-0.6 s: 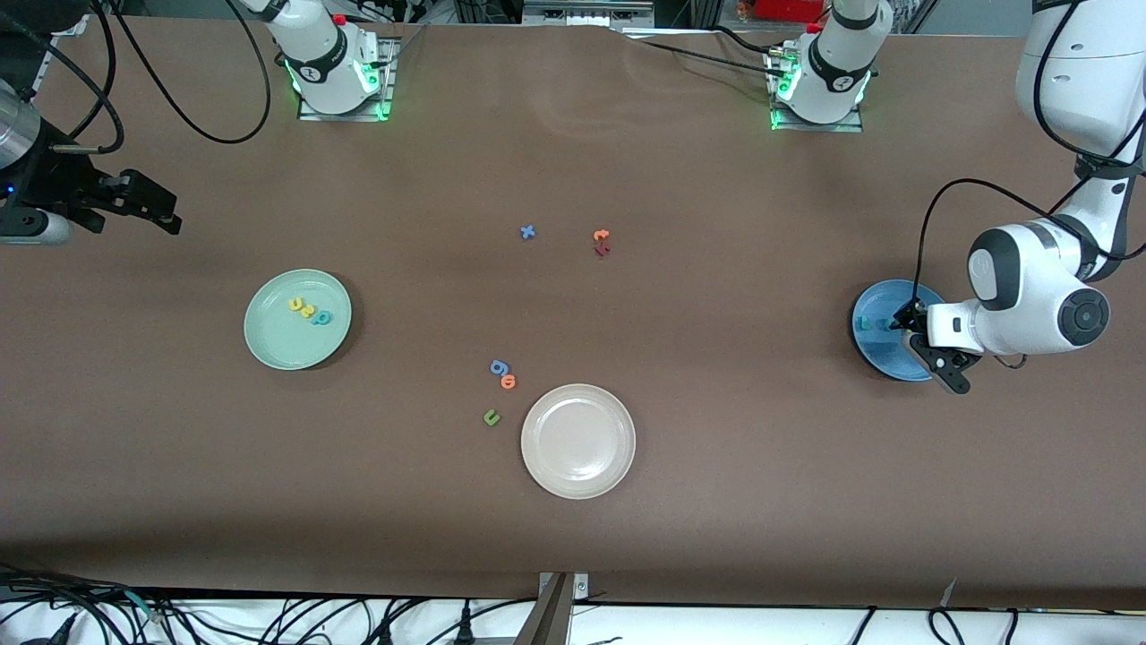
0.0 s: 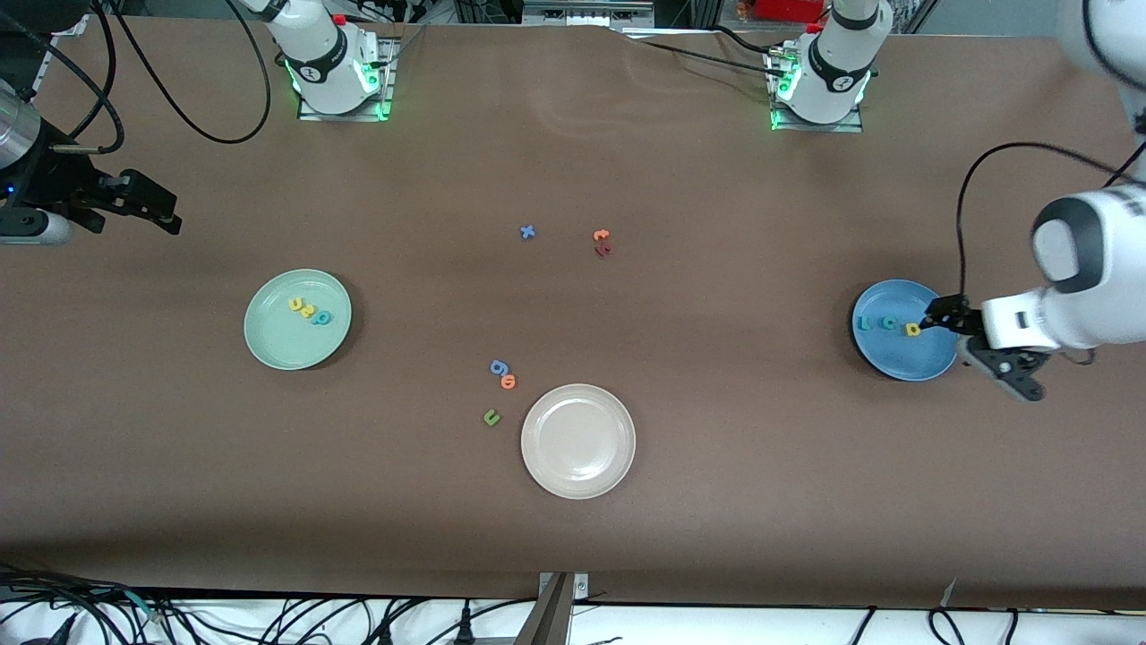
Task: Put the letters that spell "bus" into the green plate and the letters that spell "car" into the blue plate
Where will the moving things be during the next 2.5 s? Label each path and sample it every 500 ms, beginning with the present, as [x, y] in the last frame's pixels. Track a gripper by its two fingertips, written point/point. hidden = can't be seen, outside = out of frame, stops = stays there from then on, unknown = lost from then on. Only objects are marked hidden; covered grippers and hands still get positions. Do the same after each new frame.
robot's left gripper: [925, 325]/[967, 358] [1014, 310]/[1077, 344] [1079, 298]/outside [1082, 273]/outside [1062, 242]/[1128, 245] [1000, 212]/[1067, 206]

